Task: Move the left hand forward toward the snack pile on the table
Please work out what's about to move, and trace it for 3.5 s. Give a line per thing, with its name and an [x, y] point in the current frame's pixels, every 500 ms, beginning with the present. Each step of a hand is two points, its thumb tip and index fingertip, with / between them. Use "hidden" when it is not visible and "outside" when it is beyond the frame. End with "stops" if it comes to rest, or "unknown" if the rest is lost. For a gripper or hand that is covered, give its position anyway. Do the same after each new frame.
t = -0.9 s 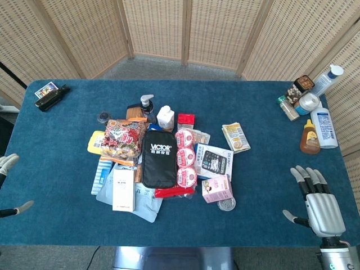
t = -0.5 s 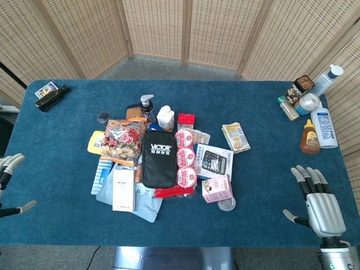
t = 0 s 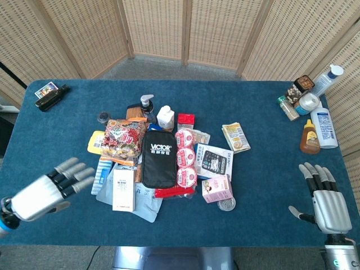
slim white box: [124, 190] [124, 190] [124, 190] [124, 190] [124, 190] [119, 181] [114, 172] [110, 164]
left robot hand: [70, 204]/[94, 179] [98, 204]/[119, 201] [110, 202]/[133, 202] [114, 201]/[142, 200] [114, 200]/[142, 202] [111, 193]/[137, 197] [107, 186]/[131, 192] [103, 179]/[126, 186]
right robot hand: [289, 207]/[300, 165] [292, 205]/[305, 164] [295, 204]/[309, 163] [299, 203]/[315, 161] [300, 202]/[317, 161] [299, 203]/[315, 162] [297, 204]/[313, 162] [296, 205]/[310, 163]

